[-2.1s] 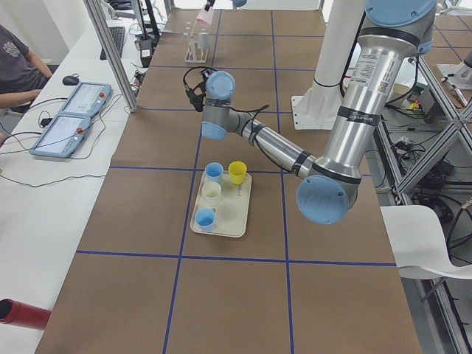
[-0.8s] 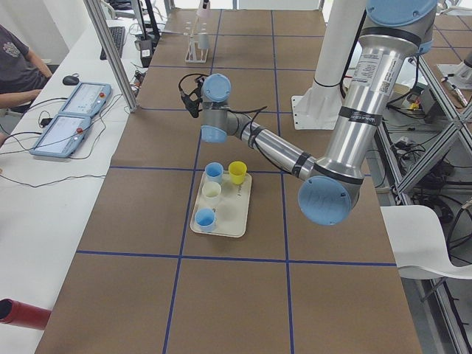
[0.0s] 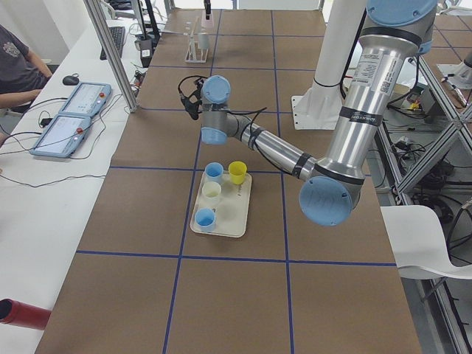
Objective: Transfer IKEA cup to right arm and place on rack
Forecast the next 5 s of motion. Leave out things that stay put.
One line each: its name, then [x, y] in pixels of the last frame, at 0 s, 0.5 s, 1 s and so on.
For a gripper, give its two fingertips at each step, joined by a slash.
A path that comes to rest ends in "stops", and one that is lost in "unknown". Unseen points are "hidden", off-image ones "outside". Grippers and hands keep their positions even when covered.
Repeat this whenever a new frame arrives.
pink cup: [207, 19] [206, 22] [204, 24] [203, 25] [203, 26] [203, 27] [203, 27] [203, 28] stops
robot's right gripper: [208, 21]/[207, 16] [206, 24]/[205, 19] [206, 26]/[204, 21] [204, 27]/[203, 22] [204, 26]/[203, 21] [204, 27]/[203, 22] [205, 28]/[204, 23] [204, 29]/[203, 23] [203, 28]/[202, 23] [204, 31]/[203, 26] [204, 32]/[202, 25]

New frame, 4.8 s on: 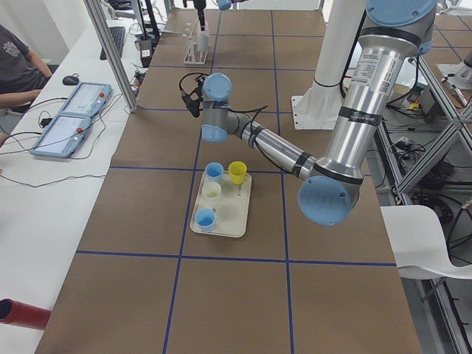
yellow cup: [237, 173] [237, 173] [237, 173] [237, 173] [237, 173] [237, 173] [237, 173] [237, 173] [237, 173] [237, 166] [237, 154]
robot's left gripper: [213, 106]/[201, 87] [212, 106]/[200, 87] [206, 121]/[197, 101] [215, 153]/[209, 133] [238, 165]/[234, 147] [240, 179]/[237, 162] [238, 182]/[235, 166] [237, 183]/[234, 168] [240, 184]/[238, 171] [242, 178]/[241, 174] [242, 162]/[242, 162]

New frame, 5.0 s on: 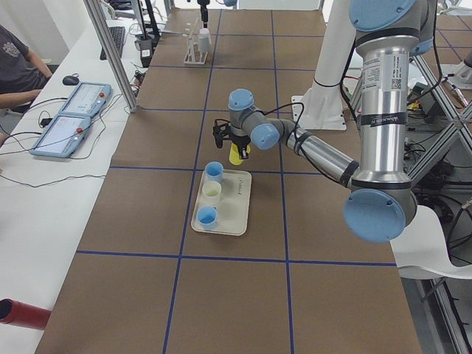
yellow cup: [237, 153] [232, 123] hidden hidden hidden hidden [235, 31] [233, 27] [233, 22] [235, 19] [237, 18]
robot's left gripper: [242, 160]/[242, 160] [236, 127]/[236, 127] [242, 94]/[242, 94] [248, 70]/[248, 69] [247, 51]/[247, 51] [246, 36]/[246, 36] [243, 36]/[242, 35] [239, 31]/[239, 31] [242, 23]/[242, 23] [243, 21]/[243, 21] [245, 20]/[244, 20]
robot's right gripper: [207, 29]/[205, 23] [208, 32]/[207, 26] [210, 37]/[211, 33] [212, 36]/[214, 38] [220, 30]/[222, 37] [230, 22]/[230, 34] [236, 15]/[236, 29] [239, 11]/[239, 29] [238, 12]/[239, 31] [240, 9]/[242, 30] [240, 8]/[242, 30]

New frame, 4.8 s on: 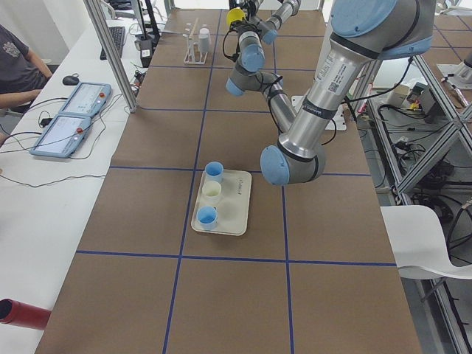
yellow cup: [236, 18] [238, 18] [240, 18] [241, 18] [242, 18] [243, 19] [243, 20] [240, 22] [238, 24] [230, 24] [218, 24]
robot's left gripper: [244, 21]/[243, 20] [246, 20]/[246, 20] [248, 21]/[248, 21] [250, 20]/[249, 20] [250, 21]/[250, 20] [251, 21]/[251, 21] [251, 21]/[251, 21] [255, 23]/[246, 21] [252, 38]/[232, 33] [240, 71]/[224, 55] [219, 100]/[209, 81]
robot's right gripper: [240, 8]/[242, 29] [240, 8]/[242, 30] [240, 8]/[241, 30] [239, 9]/[241, 30] [239, 11]/[241, 30] [240, 11]/[241, 30] [240, 12]/[241, 29] [240, 12]/[241, 28] [239, 12]/[240, 28] [232, 26]/[231, 38] [216, 14]/[214, 21]

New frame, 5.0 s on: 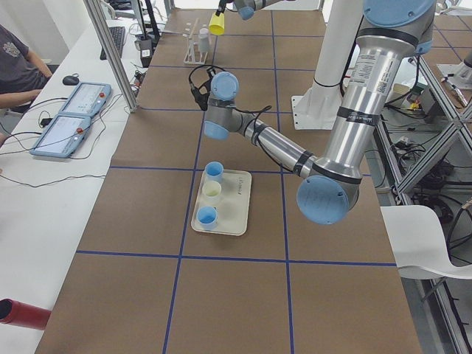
yellow cup: [217, 24] [213, 13] [209, 2] [208, 7] [207, 12] [206, 16] [205, 18] [204, 21] [205, 23] [205, 26] [204, 29]
robot's left gripper: [218, 102]/[207, 82] [205, 116]/[196, 95] [201, 121]/[193, 101] [200, 123]/[192, 102] [201, 126]/[192, 105] [201, 126]/[192, 105] [201, 126]/[193, 106] [201, 126]/[193, 106] [201, 126]/[193, 106] [202, 127]/[193, 107] [204, 145]/[197, 124]
robot's right gripper: [215, 13]/[214, 19] [211, 4]/[211, 6] [210, 2]/outside [210, 6]/[210, 2] [206, 12]/[206, 6] [206, 17]/[205, 12] [203, 20]/[203, 14] [205, 22]/[204, 17] [205, 25]/[204, 20] stops

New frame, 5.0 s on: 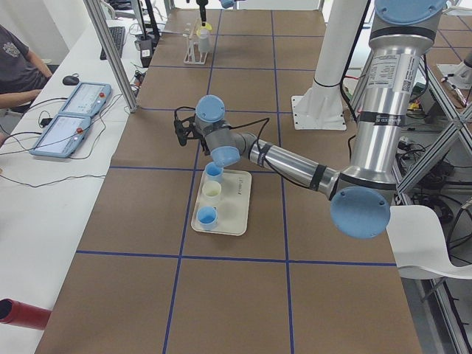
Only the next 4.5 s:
blue cup: [207, 218] [207, 218] [207, 218] [207, 218] [207, 218] [207, 218] [207, 218] [209, 216] [207, 208] [204, 192]
robot's left gripper: [204, 148]/[198, 127] [204, 196]/[203, 174] [205, 234]/[207, 212] [204, 240]/[206, 218] [203, 241]/[205, 222] [206, 236]/[207, 219] [209, 233]/[210, 221] [210, 228]/[211, 222] [208, 217]/[208, 216] [204, 203]/[204, 203]
robot's right gripper: [205, 27]/[204, 19] [205, 27]/[203, 19] [205, 27]/[204, 20] [212, 21]/[210, 16] [219, 20]/[218, 15] [220, 20]/[219, 15] [221, 20]/[220, 16] stops

